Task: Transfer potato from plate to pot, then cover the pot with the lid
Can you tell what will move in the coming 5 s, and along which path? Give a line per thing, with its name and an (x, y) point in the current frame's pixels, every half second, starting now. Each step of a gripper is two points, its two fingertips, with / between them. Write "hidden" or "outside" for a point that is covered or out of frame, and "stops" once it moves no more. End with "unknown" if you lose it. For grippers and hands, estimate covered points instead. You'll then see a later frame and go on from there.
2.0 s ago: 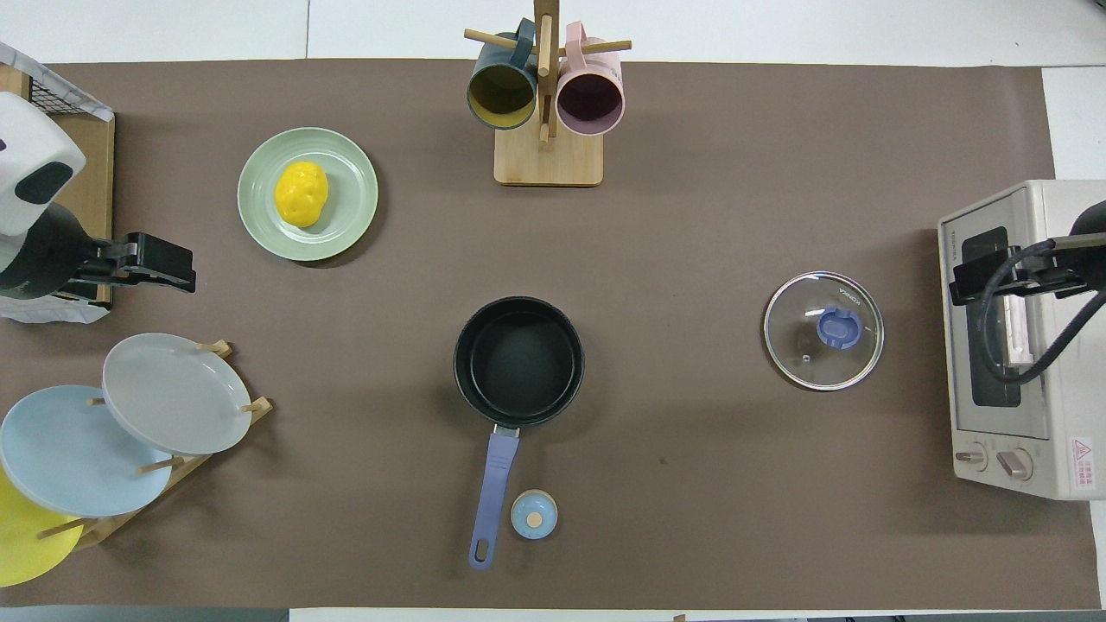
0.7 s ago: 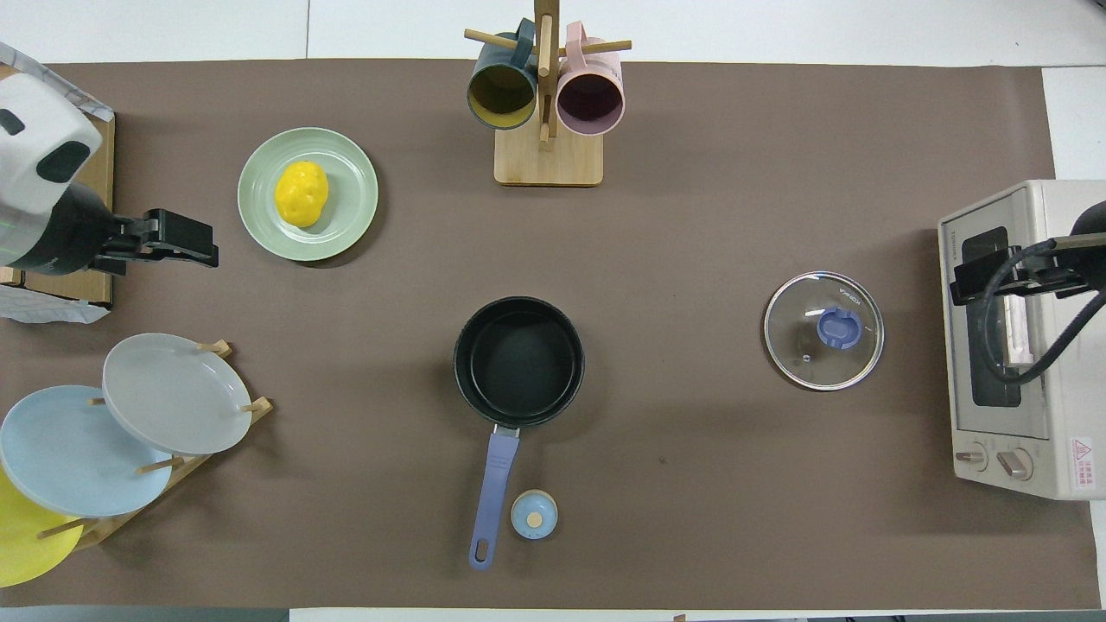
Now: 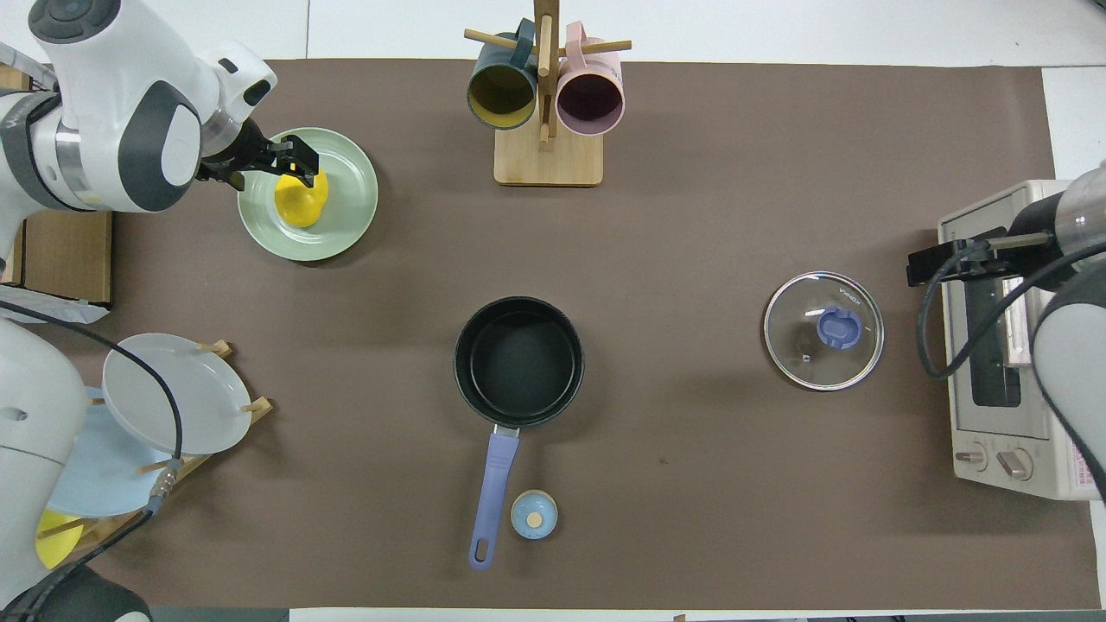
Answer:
yellow potato: (302, 194) (302, 194) (301, 195) (298, 200) (399, 280) (486, 353) (515, 379) (522, 385) stops
glass lid with blue knob: (823, 330) (823, 330) (823, 330) (823, 330) (823, 330) (823, 330) (820, 330) (819, 330) (814, 324) (808, 315) (799, 308)
robot's left gripper: (309, 173)/(246, 177) (318, 177)/(256, 178) (331, 188)/(274, 187) (322, 180)/(277, 181) (420, 261)/(365, 269) (521, 346)/(475, 351) (541, 368)/(496, 373) (545, 371)/(502, 377) (545, 376)/(503, 380) (544, 362)/(480, 367) (356, 256)/(271, 268)
robot's right gripper: (980, 272)/(895, 280) (886, 298)/(820, 314) (868, 308)/(809, 325) (856, 313)/(799, 330) (857, 321)/(804, 339) (858, 323)/(808, 341) (851, 323)/(812, 338) (851, 323)/(811, 338) (840, 313)/(801, 329) (844, 303)/(804, 320) (838, 300)/(797, 318)

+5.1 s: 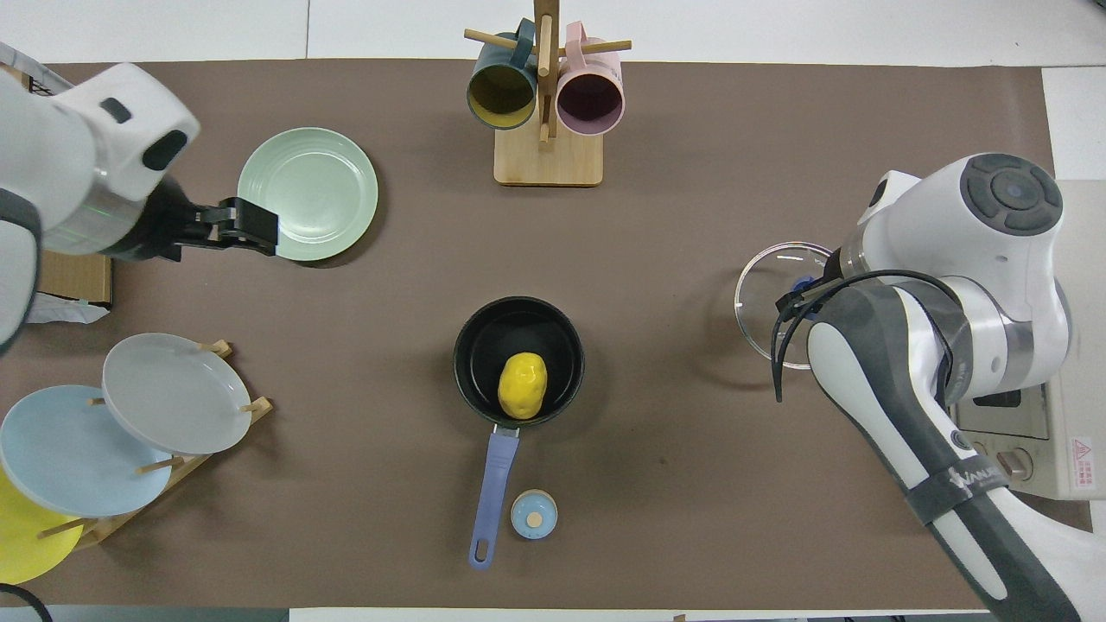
glass lid with blue knob: (797, 306) (762, 298) (590, 334) (529, 349) (522, 351) (519, 354) stops
robot's left gripper: (275, 245)/(188, 252) (204, 257)/(116, 259) (204, 287)/(113, 288) (205, 271)/(114, 271) (198, 271)/(106, 272) (188, 288)/(93, 288) stops
robot's right gripper: (833, 295)/(790, 312) (745, 289)/(696, 302) (621, 335)/(570, 342) (553, 354)/(503, 359) (552, 343)/(504, 346) (549, 365)/(501, 366) (540, 375)/(492, 377) (541, 366)/(493, 370) stops

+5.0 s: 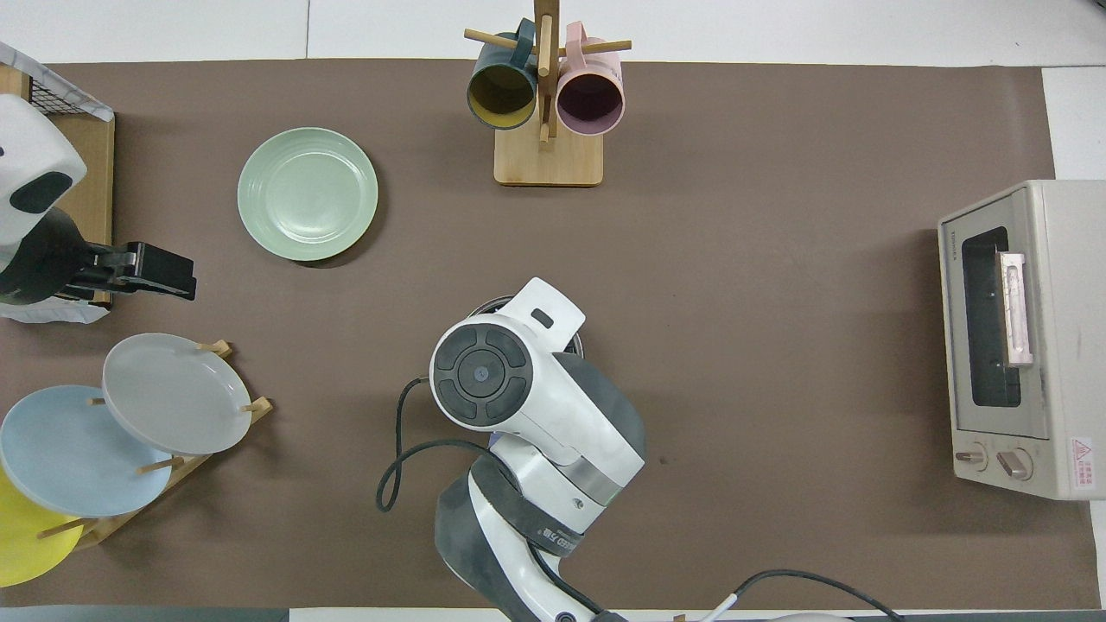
robot's right gripper: (546, 362)/(489, 368) (563, 340)/(493, 345) (642, 292)/(560, 295) (830, 242)/(740, 259) (1011, 243)/(912, 259) (1037, 271)/(936, 285) (1061, 284)/(958, 296) (1094, 281)/(991, 287) (1092, 280)/(989, 285) (1082, 280)/(981, 285) (1080, 280)/(979, 285)

